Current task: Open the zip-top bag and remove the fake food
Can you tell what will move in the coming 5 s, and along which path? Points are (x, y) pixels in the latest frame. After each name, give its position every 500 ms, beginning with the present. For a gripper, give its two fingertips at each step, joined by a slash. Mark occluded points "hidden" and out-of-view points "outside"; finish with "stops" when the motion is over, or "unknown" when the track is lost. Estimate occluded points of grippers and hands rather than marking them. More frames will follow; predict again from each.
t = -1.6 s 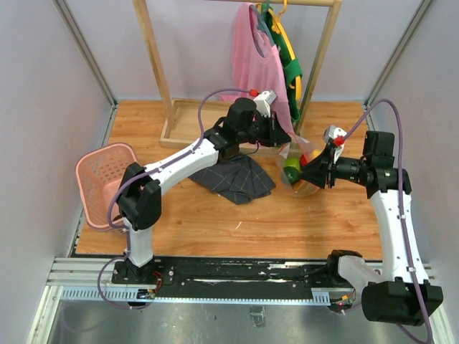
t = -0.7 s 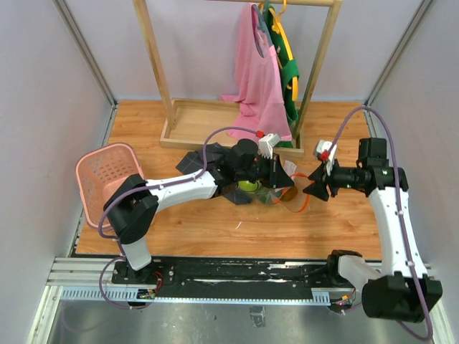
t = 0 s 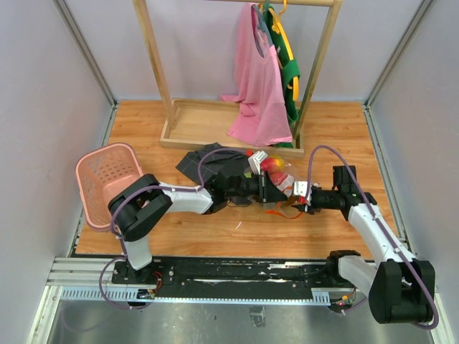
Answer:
brown fake kiwi: (288, 199) hidden hidden hidden hidden (295, 203) (296, 197) (298, 190) (289, 168) (265, 155) (254, 155)
robot's left gripper: (287, 199)/(287, 199) (285, 203)/(285, 203) (285, 204)/(285, 204) (282, 206)/(282, 206) (279, 206)/(279, 206) (272, 203)/(278, 203) (264, 193)/(271, 196) (245, 175)/(257, 184) (240, 174)/(244, 177) (241, 151)/(248, 148) (248, 154)/(256, 151)
robot's right gripper: (292, 205)/(293, 194) (291, 205)/(292, 185) (290, 206)/(289, 186) (291, 204)/(289, 188) (294, 204)/(293, 188) (298, 210)/(299, 194) (300, 211)/(301, 194) (298, 199)/(300, 182) (288, 179)/(292, 162) (262, 167)/(263, 149) (249, 166)/(251, 147)

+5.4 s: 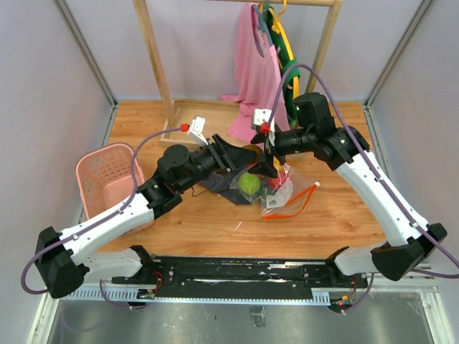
brown fake kiwi: (250, 154) (242, 154) (213, 151) hidden hidden hidden hidden hidden (131, 188) (132, 188) hidden
robot's left gripper: (248, 154)/(255, 152) (239, 153)/(249, 152) (208, 149)/(222, 152) (161, 147)/(179, 149) (138, 147)/(156, 146) (118, 156)/(133, 150) (109, 165)/(122, 157) (114, 168)/(125, 158) (109, 174)/(128, 157) (122, 158)/(142, 146) (184, 168)/(197, 170)
robot's right gripper: (248, 171)/(250, 143) (251, 175)/(251, 144) (262, 182)/(263, 151) (270, 184)/(272, 154) (274, 182)/(279, 153) (274, 183)/(279, 154) (274, 186)/(277, 157) (274, 188)/(277, 159) (276, 189)/(280, 159) (281, 191)/(286, 162) (287, 207)/(287, 176)

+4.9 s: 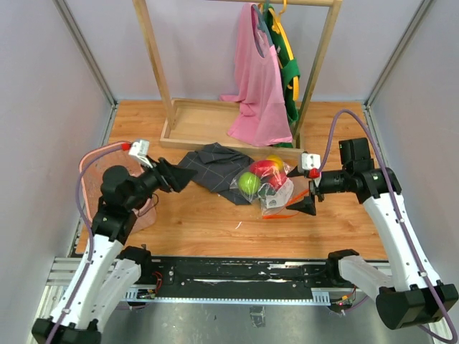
dark green fake avocado: (266, 190) (266, 190) (266, 190) (266, 190) (266, 190) hidden hidden hidden hidden hidden (275, 201)
robot's left gripper: (183, 167)/(197, 170) (248, 201)/(259, 218) (265, 205)/(275, 223) (273, 201)/(282, 213) (278, 203)/(279, 204) (282, 194)/(282, 194) (283, 195)/(283, 195) (277, 199)/(277, 199) (274, 201)/(274, 201) (269, 206)/(269, 206) (267, 208)/(267, 208)
robot's right gripper: (286, 206)/(287, 176) (293, 223)/(290, 192) (297, 225)/(296, 195) (299, 221)/(300, 195) (299, 215)/(299, 201) (296, 200)/(296, 198) (288, 191)/(288, 186) (278, 198)/(278, 188) (274, 209)/(271, 190) stops

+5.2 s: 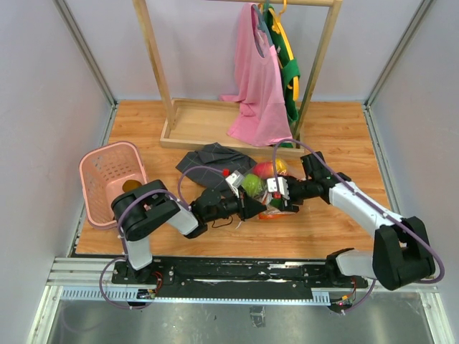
clear zip-top bag with orange seal: (271, 187) (276, 188) (275, 189) (277, 189) (278, 189) (280, 190) (288, 195) stops
dark green fake avocado: (275, 201) (280, 199) hidden hidden (286, 201) (286, 198) (291, 186) (294, 183) (292, 185) (287, 187) (286, 186)
light green fake fruit: (252, 185) (260, 186) (261, 187) (262, 186) stops
red fake mango: (265, 170) (270, 171) (270, 171) (274, 171) (277, 171) (279, 172) (281, 175) stops
yellow fake lemon: (278, 166) (283, 168) hidden hidden hidden (290, 170) (295, 173) hidden hidden (297, 176) (297, 176)
robot's left gripper: (266, 208)/(266, 208) (273, 206)/(273, 206) (274, 208)/(274, 208) (275, 208)/(275, 208) (274, 204)/(274, 204) (275, 203)/(275, 203) (265, 192)/(275, 197) (244, 176)/(254, 187) (243, 174)/(249, 184) (253, 173)/(264, 178) (260, 174)/(273, 178)
robot's right gripper: (277, 208)/(275, 189) (279, 204)/(280, 188) (280, 202)/(286, 188) (280, 201)/(287, 188) (287, 206)/(291, 191) (283, 209)/(283, 191) (287, 197)/(287, 178) (291, 195)/(290, 172) (288, 198)/(285, 175) (283, 199)/(280, 176) (282, 200)/(278, 177)

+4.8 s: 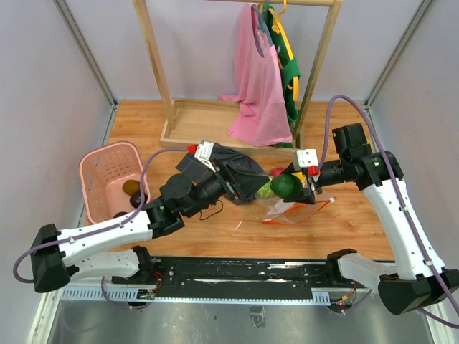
dark green fake avocado: (286, 186) (285, 186) (284, 186) (285, 186) (284, 185) (278, 185) (257, 182) (209, 168) hidden hidden hidden
robot's left gripper: (255, 173)/(268, 177) (269, 179)/(282, 182) (275, 183)/(288, 185) (281, 182)/(291, 183) (280, 183)/(290, 184) (274, 179)/(282, 180) (253, 179)/(266, 182) (200, 161)/(219, 164) (140, 152)/(161, 148) (111, 161)/(130, 153) (112, 176)/(128, 166)
robot's right gripper: (283, 199)/(280, 176) (281, 198)/(277, 175) (280, 198)/(276, 175) (281, 197)/(277, 175) (281, 199)/(277, 174) (280, 200)/(277, 168) (284, 206)/(282, 175) (286, 207)/(286, 177) (288, 208)/(288, 180) (291, 206)/(293, 178) (291, 206)/(294, 178)

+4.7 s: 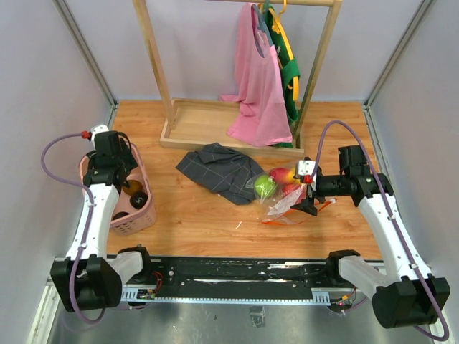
robot's left gripper: (110, 170)/(127, 161) (114, 178)/(128, 167) (107, 178)/(127, 162) (122, 158)/(140, 147) (189, 169)/(203, 171) (247, 196)/(261, 209) (268, 203)/(278, 224) (276, 207)/(283, 220) (277, 205)/(284, 215) (282, 212)/(282, 212) (292, 210)/(292, 210)
robot's right gripper: (291, 206)/(294, 178) (292, 206)/(294, 178) (292, 206)/(294, 178) (291, 207)/(293, 179) (293, 209)/(295, 181) (300, 205)/(306, 177) (301, 203)/(309, 177) (301, 203)/(309, 177) (301, 203)/(309, 178) (299, 205)/(306, 181) (301, 214)/(305, 184)

